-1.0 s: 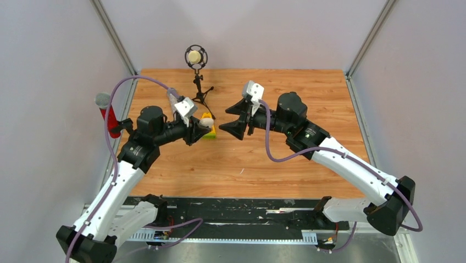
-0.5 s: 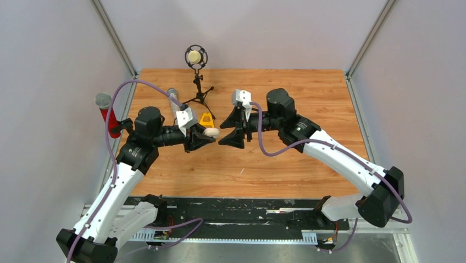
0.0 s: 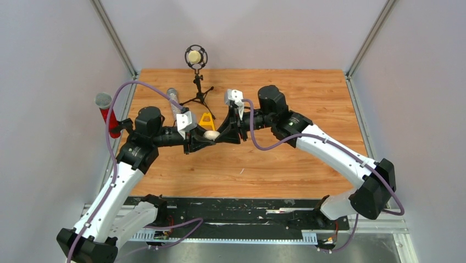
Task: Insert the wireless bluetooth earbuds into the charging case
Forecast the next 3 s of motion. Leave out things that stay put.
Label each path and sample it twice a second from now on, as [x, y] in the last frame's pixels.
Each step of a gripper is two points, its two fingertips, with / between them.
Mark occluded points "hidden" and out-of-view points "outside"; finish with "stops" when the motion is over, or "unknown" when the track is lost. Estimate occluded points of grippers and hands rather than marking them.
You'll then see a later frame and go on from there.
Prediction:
white earbud charging case: [211, 135] [211, 135] [209, 135] [264, 119] [293, 140] [295, 141] [296, 141]
robot's left gripper: [215, 137]/[216, 142] [215, 136]/[216, 142] [212, 125]/[218, 145] [199, 119]/[211, 138] [194, 126]/[209, 143] [193, 127]/[207, 143] [163, 127]/[184, 132]
robot's right gripper: [215, 139]/[215, 134] [213, 140]/[213, 134] [213, 139]/[213, 134] [263, 122]/[266, 121] [292, 140]/[295, 143] [296, 139]/[305, 148] [295, 120]/[315, 124]

